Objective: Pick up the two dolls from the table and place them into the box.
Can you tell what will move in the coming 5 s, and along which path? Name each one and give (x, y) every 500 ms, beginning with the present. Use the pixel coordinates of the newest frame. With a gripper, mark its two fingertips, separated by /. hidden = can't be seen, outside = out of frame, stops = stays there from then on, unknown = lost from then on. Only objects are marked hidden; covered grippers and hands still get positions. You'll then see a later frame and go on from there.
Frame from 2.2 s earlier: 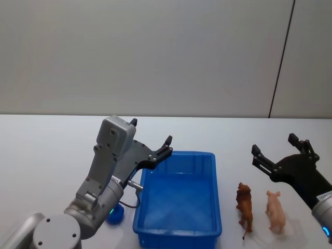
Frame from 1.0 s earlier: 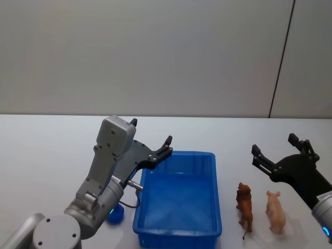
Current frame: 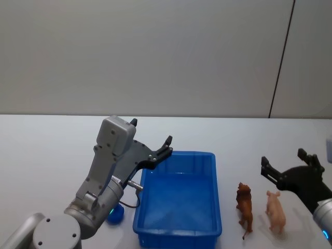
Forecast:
pink toy pig: (275, 212) (275, 212) (275, 212) (275, 212) (276, 211) (279, 206) (264, 188) (246, 174) (212, 182) (183, 215) (175, 221)
robot's right gripper: (262, 161)/(296, 152) (265, 183)/(298, 176) (262, 200)/(295, 193) (261, 210)/(293, 203) (266, 214)/(284, 211) (271, 211)/(283, 209) (265, 191)/(278, 188) (241, 180)/(253, 176) (209, 183)/(219, 177) (178, 195)/(195, 183) (180, 195)/(206, 179)

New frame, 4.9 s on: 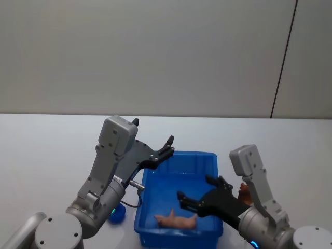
pink toy pig: (175, 221) (175, 221) (175, 221) (175, 221) (175, 221) (175, 221) (175, 221) (175, 221) (175, 221) (170, 221) (163, 222)
brown toy lion: (245, 207) (245, 207) (245, 207) (245, 207) (245, 207) (244, 207) (242, 203) (238, 185) (216, 175) (195, 191) (192, 206)
robot's right gripper: (177, 196)/(203, 180) (197, 192)/(226, 178) (223, 195)/(255, 184) (232, 203)/(264, 193) (232, 211)/(263, 202) (232, 211)/(253, 205) (236, 211)/(247, 208) (233, 193)/(244, 190) (211, 175)/(222, 171) (180, 182)/(197, 173) (175, 186)/(203, 171)

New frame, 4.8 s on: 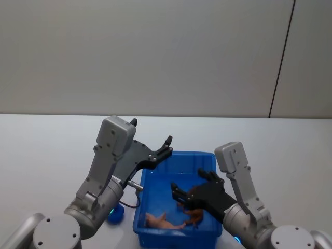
robot's left gripper: (134, 120)/(167, 136) (134, 120)/(167, 136) (134, 120)/(167, 136) (131, 123)/(164, 138) (116, 137)/(149, 149) (97, 161)/(130, 169) (88, 180)/(120, 187) (87, 190)/(118, 198) (91, 194)/(121, 201) (98, 197)/(120, 203) (106, 200)/(115, 202)
robot's right gripper: (173, 187)/(197, 174) (190, 183)/(220, 169) (218, 183)/(250, 172) (227, 184)/(260, 173) (230, 184)/(263, 174) stops

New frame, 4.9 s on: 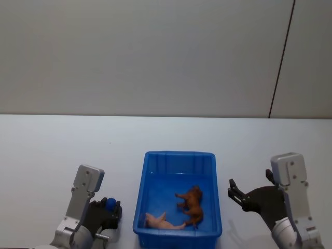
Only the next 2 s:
blue toy duck: (112, 211) (113, 206) (116, 183) (133, 166) (160, 175)
robot's left gripper: (105, 200)/(116, 203) (108, 197)/(115, 199) (111, 175)/(116, 176) (130, 157)/(132, 159) (158, 150)/(166, 155)

